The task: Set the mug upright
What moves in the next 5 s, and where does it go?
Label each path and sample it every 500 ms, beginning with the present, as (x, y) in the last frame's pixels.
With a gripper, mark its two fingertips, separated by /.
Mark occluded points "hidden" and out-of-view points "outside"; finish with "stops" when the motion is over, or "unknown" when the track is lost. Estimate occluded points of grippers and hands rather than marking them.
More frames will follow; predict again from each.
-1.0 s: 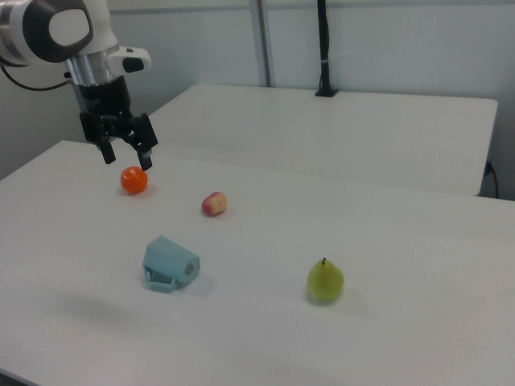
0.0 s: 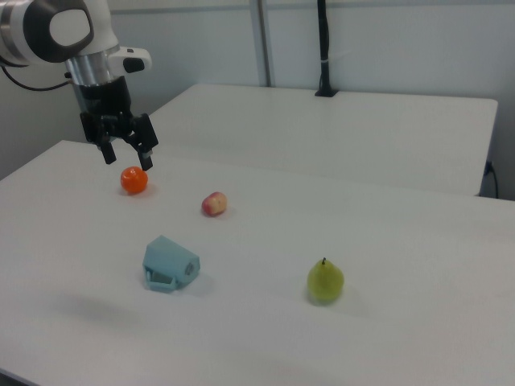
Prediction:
light blue mug: (171, 263) (171, 263) (171, 263) (171, 263) (172, 265) (174, 266) (172, 264) (163, 250) (152, 239) (139, 234) (127, 230)
gripper: (147, 168)/(114, 163) (144, 169)/(113, 177) (144, 189)/(120, 204) (147, 219)/(131, 239) (161, 232)/(147, 254) (177, 240)/(165, 259) (175, 252)/(170, 259) (170, 244)/(169, 246) (156, 223)/(154, 225) (145, 210)/(142, 210) (145, 226)/(141, 227)

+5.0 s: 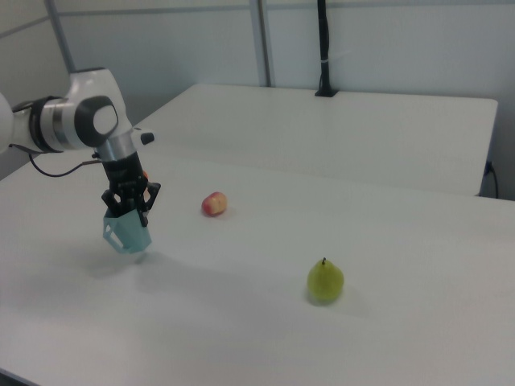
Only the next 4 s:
gripper: (145, 225)/(141, 226) (142, 226)/(138, 227) (142, 229)/(137, 229) (151, 223)/(131, 223) (157, 193)/(120, 191) (163, 165)/(122, 163) (166, 159)/(128, 156) (167, 154)/(131, 148) (169, 154)/(134, 148)

